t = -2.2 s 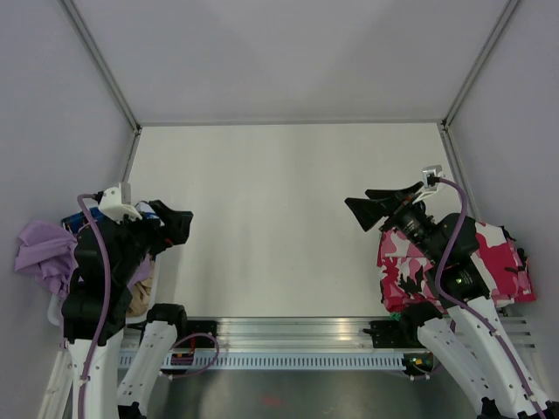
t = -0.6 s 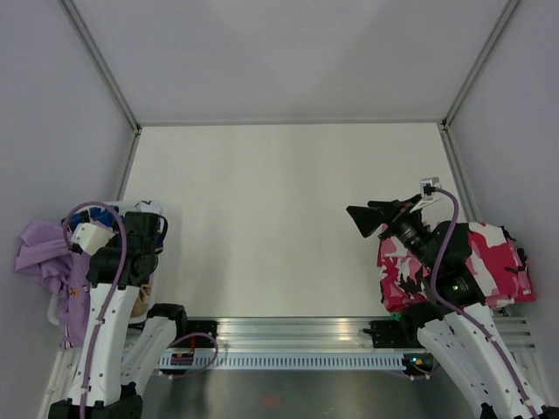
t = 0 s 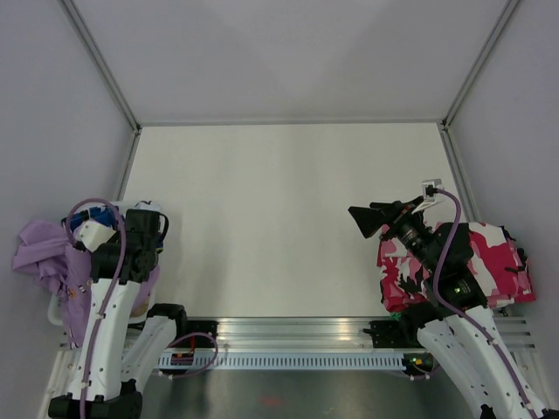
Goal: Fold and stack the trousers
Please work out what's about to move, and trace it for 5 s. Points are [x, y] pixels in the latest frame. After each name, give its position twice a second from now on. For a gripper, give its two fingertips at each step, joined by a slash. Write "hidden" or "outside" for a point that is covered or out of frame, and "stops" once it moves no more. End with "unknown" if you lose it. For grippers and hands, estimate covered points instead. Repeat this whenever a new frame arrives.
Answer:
purple trousers: [84, 270] [150, 178] [237, 158] [240, 194] [239, 196] [238, 196] [238, 196] [238, 195] [220, 188] [213, 196] [214, 196]
robot's left gripper: [135, 260]/[135, 260] [177, 103]/[177, 103] [301, 121]/[301, 121] [285, 151]/[285, 151] [233, 191]/[256, 172] [232, 237]/[249, 219] [247, 228]/[260, 213] [264, 209]/[264, 209] [255, 158]/[255, 158] [272, 151]/[272, 151] [273, 141]/[273, 141]
robot's right gripper: [349, 208]/[368, 204] [344, 198]/[364, 198] [384, 190]/[408, 202] [366, 201]/[390, 212] [345, 213]/[367, 218] [340, 220]/[361, 224] [342, 220]/[363, 225] [344, 226]/[365, 232] [340, 225]/[360, 225] [327, 205]/[346, 195] [281, 211]/[306, 197]

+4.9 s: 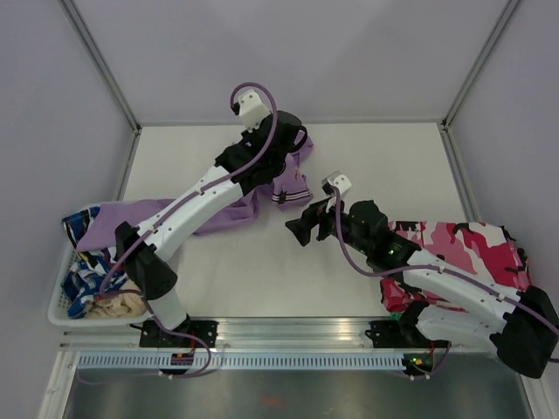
purple trousers: [213, 196] [217, 196] [217, 195] [218, 193] [218, 191] [218, 191] [221, 190] [245, 205] [263, 215] stops
robot's left gripper: [275, 135]/[275, 135] [263, 143]/[263, 143] [253, 148]/[253, 148] [250, 150]/[250, 150] [247, 150]/[247, 150] [242, 150]/[242, 150] [255, 156]/[255, 156] [258, 109]/[258, 109] [338, 167]/[357, 160] [232, 129]/[259, 112] [162, 229]/[182, 203]
robot's right gripper: [287, 223]/[308, 207] [265, 203]/[294, 197] [260, 199]/[289, 198] [264, 198]/[291, 195] [261, 191]/[289, 189] [295, 174]/[295, 174] [356, 144]/[356, 144] [338, 178]/[364, 166] [391, 161]/[428, 164] [345, 179]/[380, 179] [315, 191]/[348, 188]

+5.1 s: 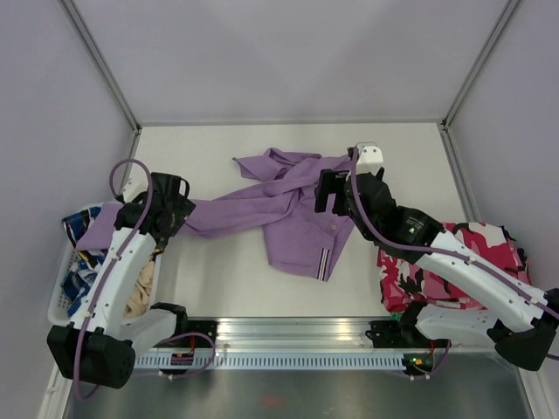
purple trousers: [259, 212] [259, 212] [260, 211] [262, 208] [271, 202] [286, 194] [287, 193] [293, 174] [299, 130] [291, 138] [311, 208]
robot's left gripper: [166, 237]/[185, 211] [192, 208]/[206, 183] [199, 216]/[213, 194] [206, 204]/[206, 204] [196, 158]/[196, 158] [199, 117]/[199, 117] [198, 114]/[198, 114] [197, 110]/[197, 110] [119, 54]/[119, 54] outside [159, 65]/[159, 65]
robot's right gripper: [315, 190]/[348, 188] [327, 184]/[358, 186] [356, 189]/[383, 198] [359, 196]/[384, 209] [364, 190]/[387, 204] [355, 177]/[374, 190] [359, 178]/[378, 191] [372, 172]/[372, 172] [414, 70]/[414, 70] [511, 34]/[511, 34] [392, 111]/[392, 111]

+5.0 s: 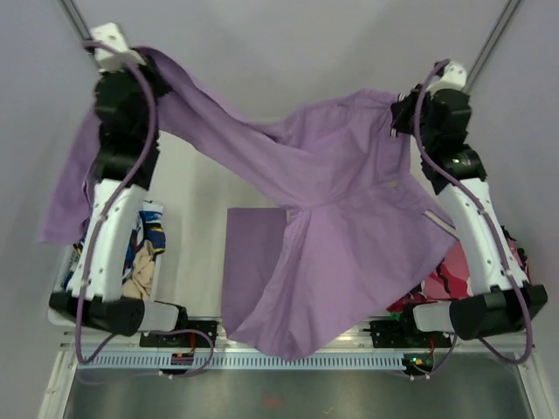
purple trousers: [310, 209] [316, 199] [317, 195] [318, 191] [319, 190] stops
robot's left gripper: [147, 56]/[147, 56] [213, 102]/[213, 102] [212, 120]/[237, 117] [191, 169]/[211, 154] [203, 179]/[213, 172] [181, 149]/[181, 149] [188, 140]/[211, 141] [192, 159]/[210, 158] [202, 154]/[215, 153] [202, 156]/[202, 156] [160, 101]/[160, 101]
robot's right gripper: [395, 104]/[395, 104] [401, 135]/[401, 135] [399, 126]/[399, 126] [405, 125]/[405, 125] [407, 129]/[407, 129] [410, 132]/[410, 132] [412, 132]/[412, 132] [411, 133]/[411, 133] [411, 133]/[411, 133] [411, 133]/[411, 133] [416, 128]/[416, 128]

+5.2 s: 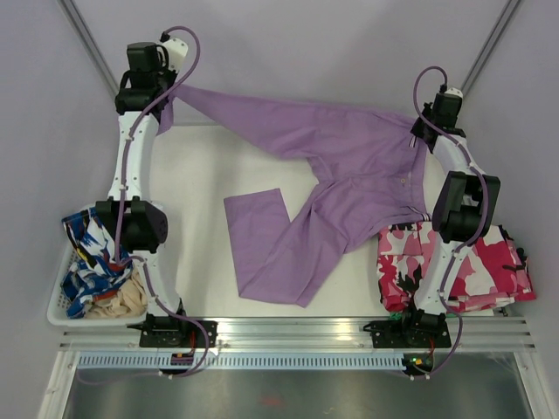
purple trousers: [321, 185] [318, 187] [320, 190] [319, 194] [320, 195] [321, 196] [321, 196] [321, 196] [319, 195] stops
robot's left gripper: [157, 85]/[157, 85] [169, 146]/[169, 146] [144, 128]/[144, 128] [185, 156]/[185, 156] [160, 133]/[184, 134] [166, 176]/[184, 158] [184, 195]/[192, 173] [188, 176]/[188, 176] [154, 138]/[154, 138] [114, 120]/[114, 120] [142, 163]/[142, 163]
robot's right gripper: [417, 128]/[417, 128] [415, 133]/[415, 133] [419, 124]/[419, 124] [420, 128]/[420, 128] [411, 126]/[411, 126] [407, 131]/[407, 131] [404, 132]/[404, 132] [406, 133]/[406, 133] [413, 136]/[413, 136] [428, 130]/[428, 130] [427, 125]/[427, 125]

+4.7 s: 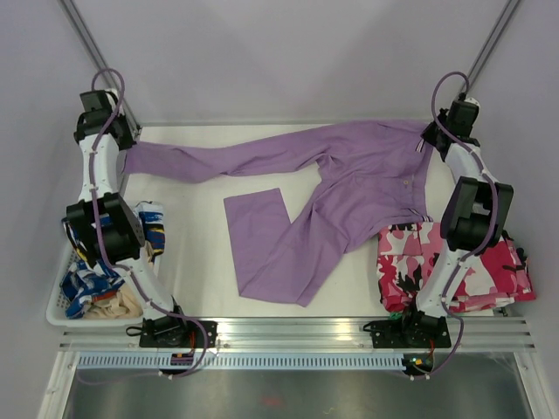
purple trousers: [315, 194] [320, 188] [320, 183] [321, 183] [321, 184] [321, 184] [321, 184] [320, 183] [320, 180] stops
robot's left gripper: [128, 146]/[128, 146] [145, 159]/[145, 159] [141, 127]/[141, 127] [138, 129]/[152, 120] [200, 107]/[222, 106] [236, 196]/[254, 200] [221, 243]/[238, 234] [236, 224]/[242, 219] [232, 220]/[232, 220] [185, 164]/[185, 164] [174, 191]/[174, 191]
robot's right gripper: [425, 133]/[425, 133] [427, 121]/[427, 121] [434, 124]/[434, 124] [421, 118]/[441, 125] [413, 99]/[437, 107] [400, 144]/[424, 153] [392, 163]/[413, 174] [393, 161]/[415, 172] [395, 162]/[417, 174] [396, 164]/[419, 176] [389, 167]/[409, 178]

